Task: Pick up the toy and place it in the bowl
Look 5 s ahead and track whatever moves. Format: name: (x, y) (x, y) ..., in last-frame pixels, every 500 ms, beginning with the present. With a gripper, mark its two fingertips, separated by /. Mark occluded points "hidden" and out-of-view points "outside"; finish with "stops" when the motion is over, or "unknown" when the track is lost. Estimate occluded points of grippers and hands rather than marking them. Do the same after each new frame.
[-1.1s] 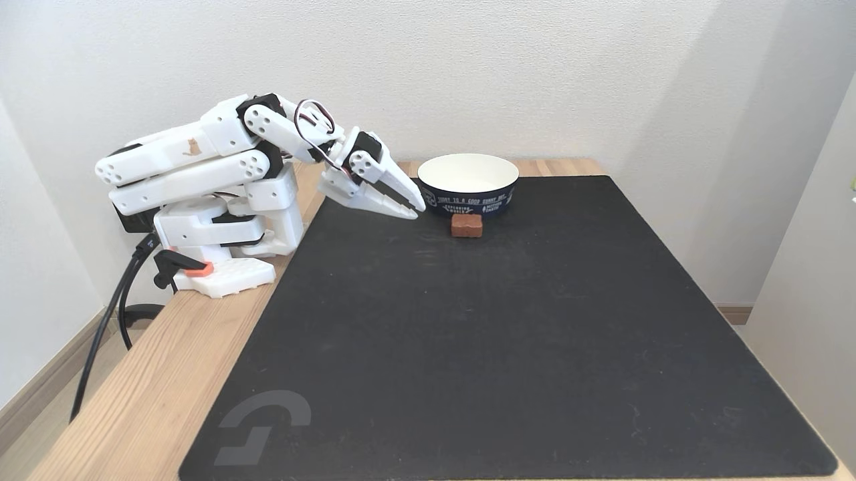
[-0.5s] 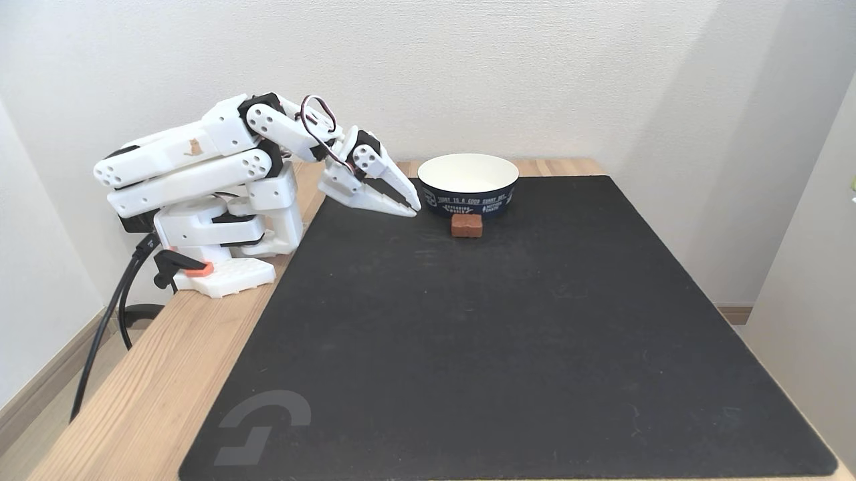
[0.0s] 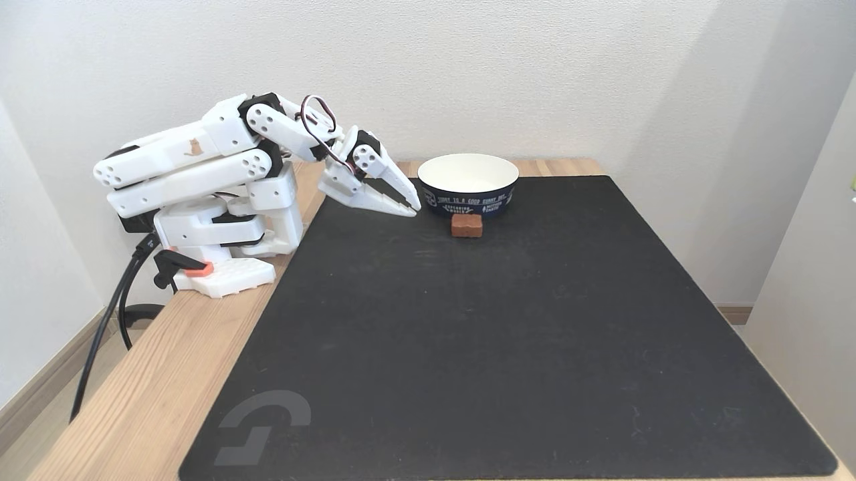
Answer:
brown toy block: (467, 226) (467, 226) (467, 226) (467, 226) (467, 226) (467, 226) (467, 226) (467, 226) (466, 226) (463, 226) (486, 180)
white robot gripper: (415, 215)/(420, 208) (415, 215)/(421, 207) (415, 215)/(449, 158) (425, 210)/(478, 169) (430, 211)/(491, 186) (433, 215)/(497, 204) (432, 222)/(496, 218) (440, 228)/(504, 224) (442, 234)/(497, 232) (445, 234)/(481, 235) (467, 191)/(507, 184)

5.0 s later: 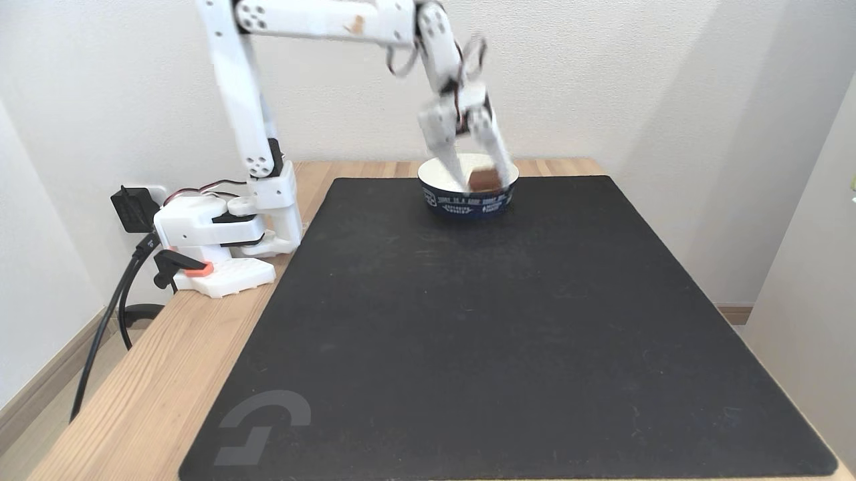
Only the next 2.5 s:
brown toy block: (486, 180) (490, 160) (465, 184) stops
white robot gripper: (467, 191)/(507, 184) (475, 172)/(510, 156) (495, 179)/(547, 151) (453, 198)/(463, 191) (419, 214)/(427, 206) (415, 215)/(423, 207)

